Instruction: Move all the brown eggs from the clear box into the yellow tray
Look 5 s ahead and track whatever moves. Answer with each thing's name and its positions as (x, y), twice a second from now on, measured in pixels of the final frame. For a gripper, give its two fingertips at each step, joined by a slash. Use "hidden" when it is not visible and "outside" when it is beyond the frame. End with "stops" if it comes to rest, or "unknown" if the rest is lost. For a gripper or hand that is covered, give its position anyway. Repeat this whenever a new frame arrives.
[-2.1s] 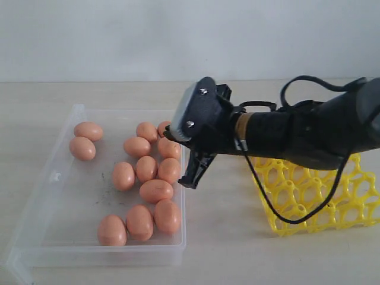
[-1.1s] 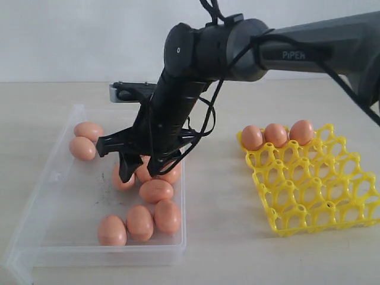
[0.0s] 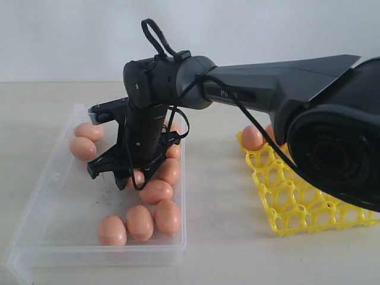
brown egg: (134, 178) (135, 176) (131, 153) (127, 130) (123, 107) (264, 97) (358, 101) (333, 122) (332, 124) (331, 127) (330, 128)
brown egg: hidden (154, 164) (149, 163) (145, 161) (141, 159) (144, 155) (148, 154) (144, 155) (142, 156) stops
brown egg: (83, 148) (83, 148) (83, 150) (83, 152) (84, 153) (78, 160) (90, 167) (85, 198) (85, 208) (84, 219) (84, 227)
robot's right gripper: (121, 184)/(144, 174) (117, 180)/(139, 168) (117, 177)/(135, 164) (81, 141)/(100, 128) (112, 112)/(136, 101) (253, 100)/(275, 93) (343, 98)/(363, 101) (321, 118)/(338, 120) (320, 120)/(337, 119) (318, 123)/(335, 122) (317, 126)/(335, 124)

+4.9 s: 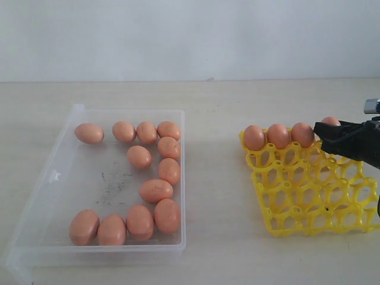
brown egg: (330, 128) (320, 127) (320, 127) (318, 131) (316, 134) (317, 134) (317, 134) hidden hidden (317, 134) (317, 134)
robot's right gripper: (318, 126)/(335, 124) (307, 127)/(324, 125) (307, 127)/(324, 125) (304, 129)/(324, 126) (307, 113)/(327, 110) (285, 91)/(294, 86) (202, 107)/(202, 107) (130, 112)/(130, 112) (118, 110)/(118, 110) (108, 122)/(118, 110) (130, 147)/(155, 132)

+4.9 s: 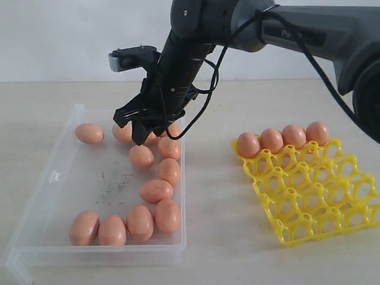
brown egg: (141, 157) (140, 157) (141, 157) (144, 155) (108, 121) (131, 109) (219, 126) (265, 147) (260, 151) (255, 152) (259, 156)
brown egg: (156, 191) (156, 191) (156, 191) (156, 191) (154, 184) stops
brown egg: (169, 171) (169, 171) (169, 171) (169, 171) (165, 166) (162, 164) stops
brown egg: (123, 132) hidden (123, 132) (121, 132) (108, 131) (104, 129) stops
robot's right gripper: (137, 141)/(153, 134) (123, 152)/(151, 136) (123, 158)/(149, 142) (130, 159)/(146, 148) (92, 118)/(111, 107) (116, 99)/(139, 93) (219, 127)/(234, 116) (256, 148)/(268, 137) (255, 150)/(267, 140) (243, 157)/(255, 145) (249, 159)/(262, 147)

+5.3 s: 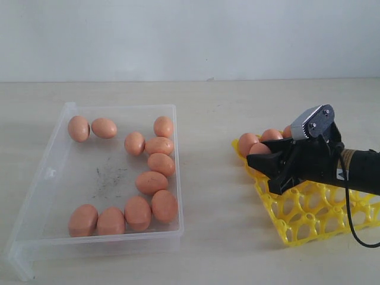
brown egg: (152, 182) (152, 182) (152, 182) (152, 182) (152, 182) (152, 182) (152, 183) (151, 184) (151, 188) (149, 188) (159, 187)
robot's right gripper: (249, 159)/(263, 147) (249, 159)/(263, 147) (246, 156)/(262, 142) (241, 131)/(262, 117) (175, 144)/(176, 141) (152, 135)/(153, 134) (113, 166)/(137, 132) (153, 196)/(158, 170) (145, 195)/(151, 165) (146, 207)/(153, 180) (131, 207)/(132, 179)

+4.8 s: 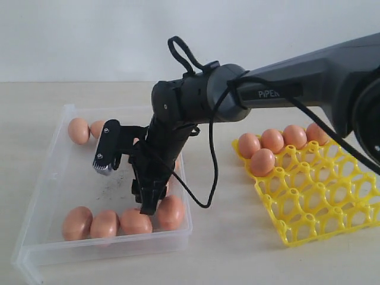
brown egg: (154, 188) (166, 184) (163, 186) hidden hidden hidden hidden (134, 141) (165, 134) (259, 135) (290, 150)
brown egg: (77, 224) (88, 224) stops
robot's right gripper: (140, 201)/(144, 174) (144, 193)/(150, 166) (146, 181)/(167, 160) (147, 189)/(162, 164) (162, 197)/(161, 168) (160, 207)/(158, 179) (158, 196)/(160, 174) (121, 156)/(137, 141) (132, 132)/(151, 121) (268, 133)/(287, 127) (281, 154)/(299, 148)

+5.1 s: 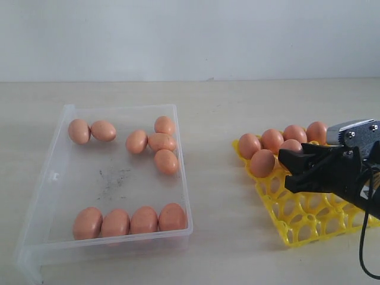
brown egg: (87, 224) (87, 224) (87, 224) (87, 224) (87, 224) (87, 224) (87, 224) (87, 224) (88, 224) (94, 222) (104, 213)
clear plastic box: (109, 182) (109, 182) (109, 182) (109, 182) (109, 182) (109, 182) (109, 182) (109, 182) (110, 182) (114, 180) (117, 174)
robot's right gripper: (281, 153)/(300, 147) (280, 154)/(302, 148) (287, 131)/(315, 124) (258, 95)/(280, 85) (192, 139)/(211, 121) (159, 181)/(159, 181) (168, 174)/(168, 174) (152, 156)/(169, 147) (148, 163)/(168, 151) (152, 168)/(169, 157) (118, 141)/(136, 132)

